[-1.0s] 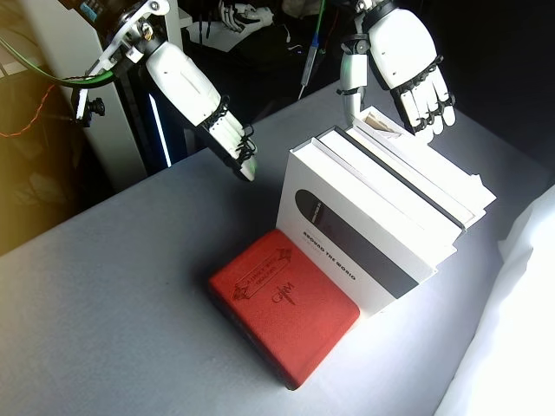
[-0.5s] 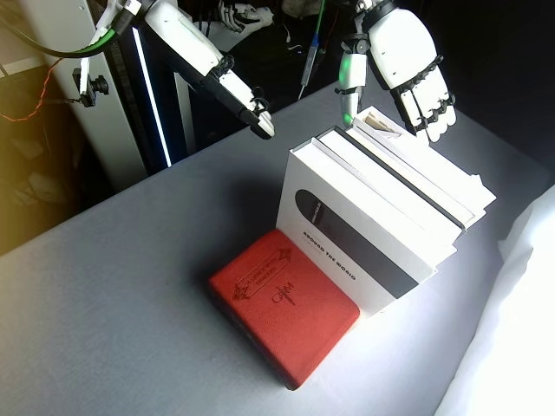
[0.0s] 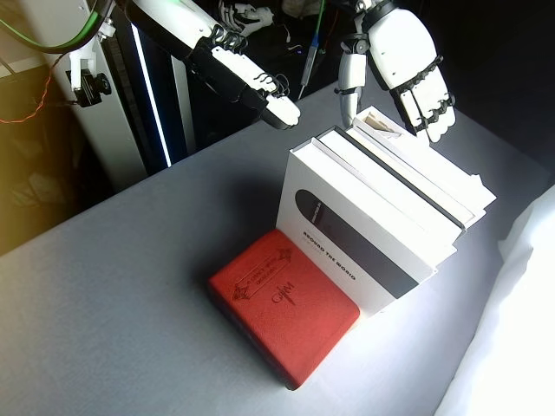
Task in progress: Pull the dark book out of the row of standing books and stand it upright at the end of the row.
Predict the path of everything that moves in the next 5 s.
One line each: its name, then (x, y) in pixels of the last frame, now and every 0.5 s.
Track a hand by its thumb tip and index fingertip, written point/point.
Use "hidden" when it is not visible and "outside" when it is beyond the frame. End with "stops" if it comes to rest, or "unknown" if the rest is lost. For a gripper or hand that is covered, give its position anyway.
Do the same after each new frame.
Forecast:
dark hardcover book: (367, 218) (367, 218) (367, 218) (366, 216) (360, 210) (349, 197) (336, 184) (329, 177) (324, 173) (316, 170) (296, 165)
left robot hand: (240, 100)/(297, 114) (267, 79)/(339, 77) (278, 97)/(355, 100) (282, 119)/(359, 129) (268, 116)/(343, 123) (252, 104)/(323, 110) (239, 93)/(305, 98) (232, 90)/(296, 93) (227, 88)/(291, 91) (220, 90)/(280, 94) (205, 103)/(251, 115)

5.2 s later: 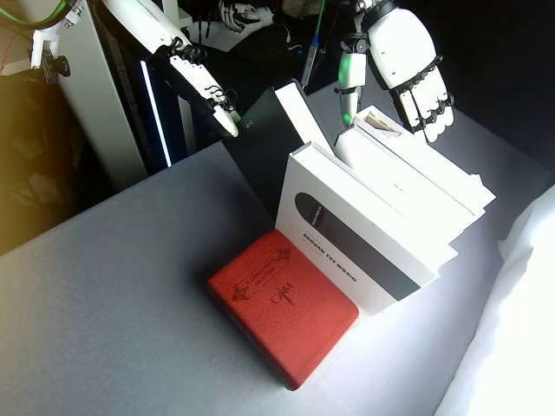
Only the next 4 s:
dark hardcover book: (288, 163) (275, 171) (274, 178) (274, 182) stops
left robot hand: (199, 108)/(239, 123) (193, 113)/(227, 132) (193, 115)/(228, 134) (194, 121)/(228, 139) (194, 117)/(231, 136) (198, 100)/(241, 119) (221, 85)/(273, 101) (244, 71)/(304, 83) (263, 59)/(330, 69)

